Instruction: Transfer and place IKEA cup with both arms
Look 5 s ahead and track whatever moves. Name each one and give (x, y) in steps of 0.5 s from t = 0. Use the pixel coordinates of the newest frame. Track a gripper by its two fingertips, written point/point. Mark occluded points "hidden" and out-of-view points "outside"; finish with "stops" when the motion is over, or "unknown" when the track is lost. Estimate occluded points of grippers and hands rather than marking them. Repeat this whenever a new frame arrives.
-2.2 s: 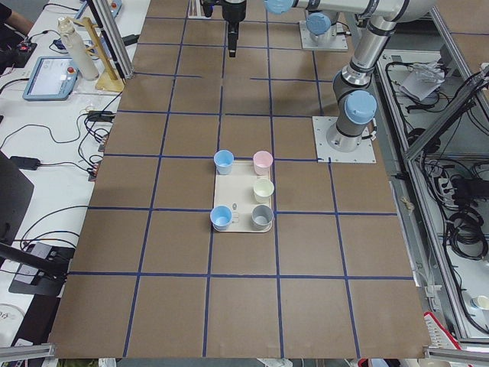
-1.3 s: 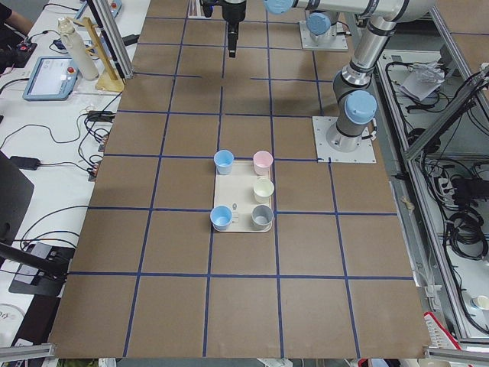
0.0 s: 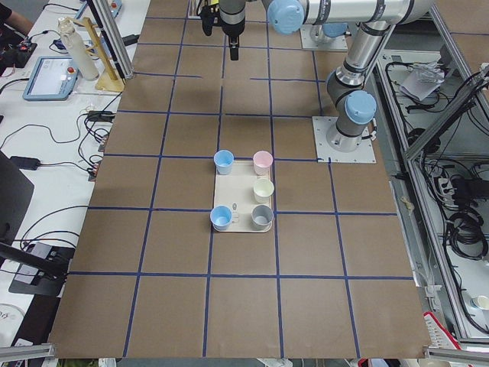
robot's left gripper: (234, 59)/(234, 37) (231, 59)/(227, 34) (222, 41)/(217, 18) (225, 23)/(219, 1) (230, 18)/outside (232, 8)/outside (230, 6)/outside (229, 2)/outside outside stops

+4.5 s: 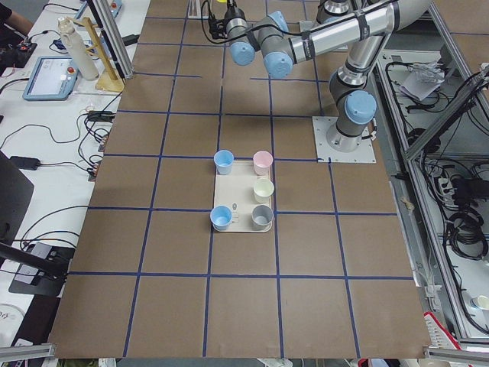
yellow cup: (225, 0) hidden hidden hidden (236, 105) (225, 146) (220, 174) (221, 184) (222, 187) stops
robot's left gripper: outside outside (231, 3)/(231, 2) (233, 57)/(233, 56) (236, 112)/(236, 112) (221, 157)/(221, 157) (217, 186)/(217, 185) (220, 196)/(220, 195) stops

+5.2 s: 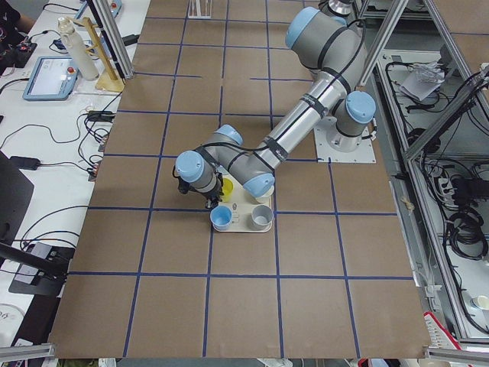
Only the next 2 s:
robot's left gripper: (221, 200)/(222, 195) (212, 179)/(214, 168) (202, 103)/(203, 90) (219, 58)/(220, 43) (232, 58)/(233, 42)

